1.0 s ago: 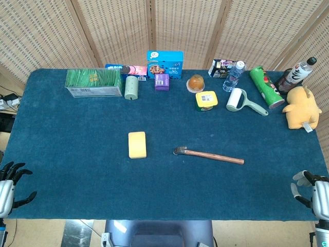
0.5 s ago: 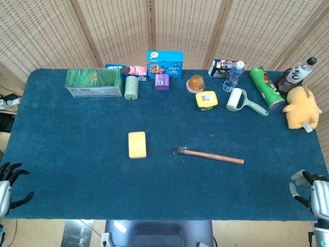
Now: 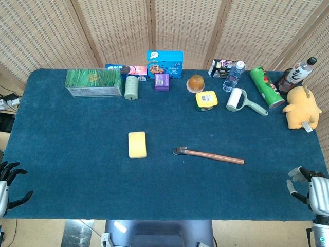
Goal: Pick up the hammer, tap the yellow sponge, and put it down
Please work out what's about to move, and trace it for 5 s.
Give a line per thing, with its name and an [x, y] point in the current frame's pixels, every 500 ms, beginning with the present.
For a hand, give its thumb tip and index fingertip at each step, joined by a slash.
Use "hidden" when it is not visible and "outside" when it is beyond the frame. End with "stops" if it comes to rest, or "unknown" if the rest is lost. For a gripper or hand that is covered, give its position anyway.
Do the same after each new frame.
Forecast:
claw hammer with wooden handle: [208, 155] [208, 155] [208, 155] [208, 155] [208, 155] [208, 157] [201, 157] [183, 155] [173, 152] [173, 151] [169, 150]
left robot hand: [32, 191]/[27, 172] [33, 191]/[29, 172] [34, 190]/[30, 170] [30, 189]/[26, 170] [26, 189]/[21, 170] [18, 192]/[12, 174] [16, 193]/[10, 175] [15, 194]/[9, 175] [10, 196]/[4, 177] [10, 195]/[4, 177] [16, 194]/[10, 175]
right robot hand: [288, 181]/[289, 174] [280, 180]/[281, 173] [237, 168]/[235, 147] [213, 163]/[209, 141] [202, 162]/[198, 144] [197, 162]/[195, 149] [187, 158]/[189, 150] [168, 155]/[172, 148] [157, 152]/[160, 145] [160, 156]/[160, 147] [152, 152]/[156, 145]

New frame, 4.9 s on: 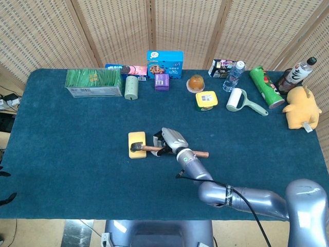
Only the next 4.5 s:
claw hammer with wooden handle: [169, 150] [169, 150] [174, 150] [183, 146] [208, 149] [214, 152] [215, 156] [213, 158] stops
left robot hand: [16, 193]/[10, 175] [14, 195]/[8, 177] [14, 195]/[8, 177] [19, 194]/[14, 176] [25, 194]/[20, 176] [24, 195]/[20, 177] [26, 195]/[21, 176] [25, 195]/[21, 176] [27, 193]/[22, 175] [32, 191]/[27, 173]
right robot hand: [152, 152]/[156, 145] [152, 152]/[156, 145] [162, 156]/[160, 146] [167, 148]/[169, 141] [190, 151]/[193, 144] [198, 153]/[200, 145] [201, 153]/[197, 140] [206, 153]/[201, 131] [229, 149]/[231, 144] [260, 166]/[264, 165]

